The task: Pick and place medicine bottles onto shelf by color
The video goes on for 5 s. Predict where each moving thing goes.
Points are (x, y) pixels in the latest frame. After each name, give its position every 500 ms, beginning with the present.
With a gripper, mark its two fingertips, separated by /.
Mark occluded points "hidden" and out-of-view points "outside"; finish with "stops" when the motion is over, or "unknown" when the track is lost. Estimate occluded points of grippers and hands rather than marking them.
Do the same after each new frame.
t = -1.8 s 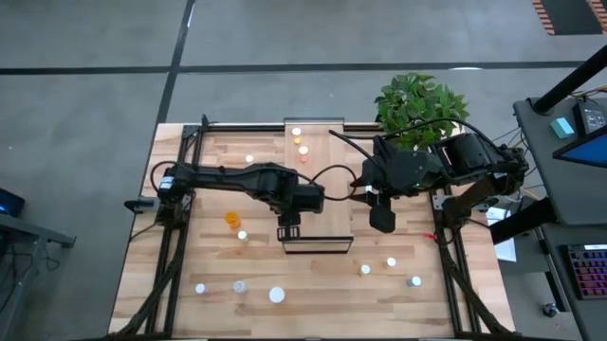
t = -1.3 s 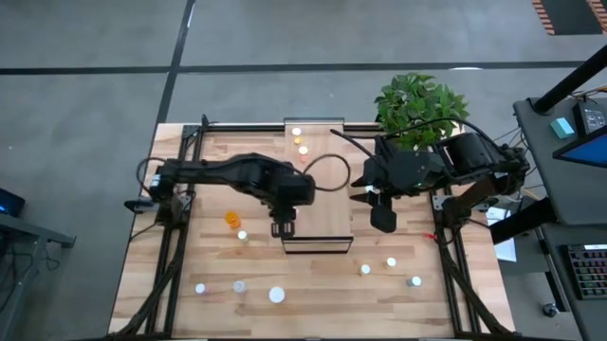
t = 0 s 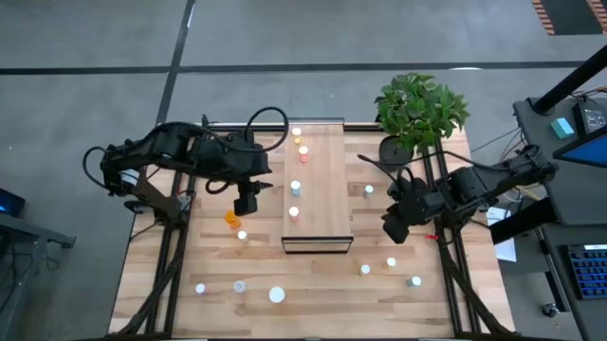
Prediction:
gray bottle with white cap: (368, 191) (368, 191) (368, 191) (368, 191) hidden hidden hidden hidden hidden (341, 162) hidden
robot's left gripper: (271, 173)/(272, 184) (272, 165)/(273, 176) (271, 160)/(273, 171) (271, 149)/(274, 160) (271, 149)/(274, 160) (271, 149)/(274, 160) (271, 148)/(274, 160) (271, 148)/(274, 160) (267, 146)/(270, 157) (267, 147)/(270, 158) (261, 146)/(264, 157)
robot's right gripper: (382, 218)/(386, 212) (386, 220)/(391, 216) (387, 219)/(396, 215) (375, 187)/(388, 186) (364, 186)/(378, 185) (361, 189)/(373, 187) (363, 190)/(370, 189) (364, 189)/(370, 188) (364, 185)/(370, 181) (335, 163)/(341, 158) (317, 141)/(323, 137)

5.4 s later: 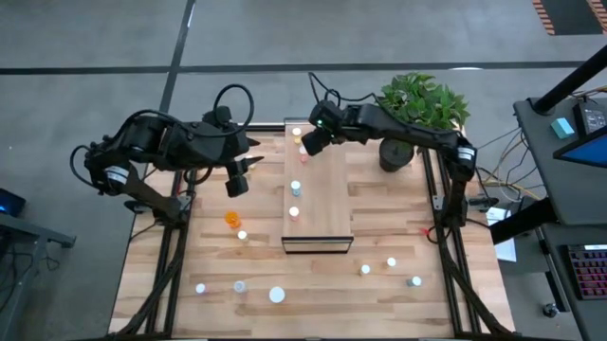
robot's left gripper: (260, 145)/(263, 157) (260, 145)/(263, 156) (260, 144)/(263, 156) (261, 143)/(264, 154) (268, 148)/(270, 158) (272, 147)/(274, 157) (273, 143)/(275, 153) (274, 141)/(276, 151) (276, 138)/(278, 148) (257, 144)/(258, 154) (252, 152)/(254, 160)
robot's right gripper: (319, 134)/(325, 131) (322, 137)/(328, 133) (318, 134)/(327, 130) (320, 126)/(329, 119) (336, 176)/(341, 164) (334, 186)/(337, 174) (338, 185)/(340, 173) (345, 185)/(347, 175) (341, 188)/(343, 179) (331, 191)/(332, 183) (331, 195)/(331, 190)

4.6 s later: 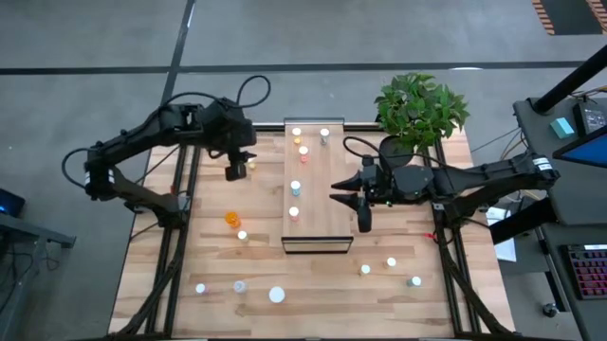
yellow bottle with white cap: (250, 162) hidden hidden hidden hidden hidden hidden hidden hidden (289, 162) (292, 163)
robot's left gripper: (254, 146)/(256, 155) (250, 154)/(254, 161) (244, 151)/(253, 161) (245, 152)/(254, 162) (246, 154)/(252, 161) (247, 156)/(250, 160) (239, 149)/(242, 153) (235, 140)/(239, 145) (258, 142)/(260, 148) (280, 152)/(281, 159) (291, 157)/(292, 163)

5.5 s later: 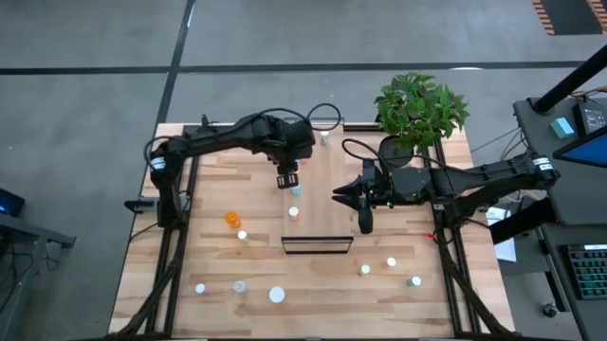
robot's left gripper: (292, 160)/(292, 166) (293, 159)/(294, 167) (288, 153)/(290, 164) (278, 135)/(281, 146) (264, 108)/(268, 121) (259, 106)/(263, 119) (263, 109)/(267, 122) stops
robot's right gripper: (332, 196)/(333, 192) (332, 196)/(333, 192) (334, 205)/(335, 201) (379, 261)/(382, 260) (396, 261)/(407, 260) (385, 264)/(398, 262) (386, 265)/(394, 263) (395, 267)/(402, 265) (378, 243)/(384, 241) (343, 192)/(348, 187) (330, 160)/(333, 155)

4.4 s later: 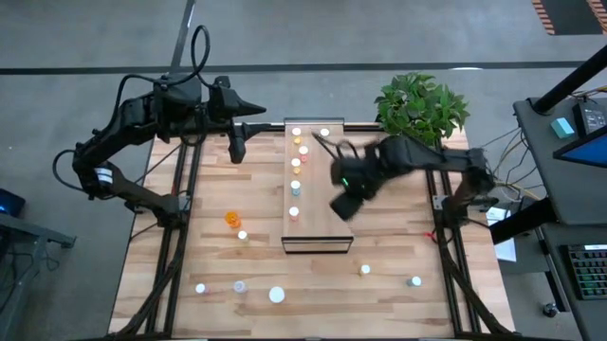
robot's left gripper: (266, 111)/(270, 124) (264, 110)/(268, 123) (265, 110)/(269, 123) (266, 108)/(270, 121) (267, 110)/(271, 123) (272, 141)/(271, 155) (242, 185)/(243, 195) (228, 204)/(233, 213) (220, 207)/(234, 217) (225, 210)/(239, 219) (226, 213)/(237, 220)
robot's right gripper: (350, 206)/(355, 202) (331, 162)/(334, 157) (330, 155)/(333, 150) (329, 157)/(334, 148) (327, 149)/(333, 140) (322, 176)/(326, 164) (332, 202)/(334, 192) (340, 220)/(340, 212) stops

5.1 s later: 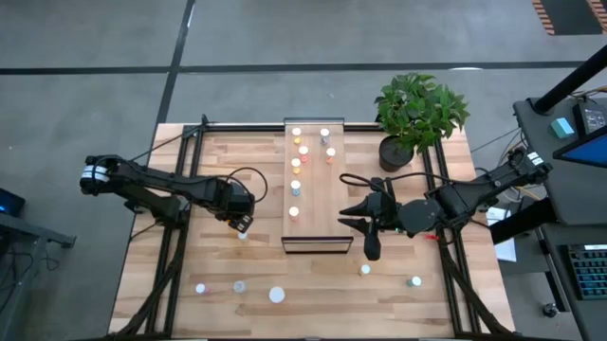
large orange bottle: (234, 218) (236, 213) (240, 207) (261, 202) (282, 200) (295, 200) (303, 202) stops
robot's left gripper: (227, 213)/(236, 219) (229, 213)/(236, 219) (235, 206)/(242, 213) (259, 198)/(264, 208) (279, 190)/(283, 200) (293, 191)/(296, 201) (299, 192)/(302, 202) (301, 194)/(304, 204) (302, 191)/(306, 205) (302, 186)/(306, 200) (303, 157)/(305, 175)
robot's right gripper: (338, 219)/(339, 214) (338, 218)/(339, 214) (339, 217)/(339, 212) (339, 217)/(340, 212) (339, 217)/(340, 212) (339, 217)/(340, 212) (339, 217)/(340, 212) (339, 217)/(340, 212) (339, 217)/(340, 212) (344, 221)/(344, 217) (350, 253)/(351, 250)

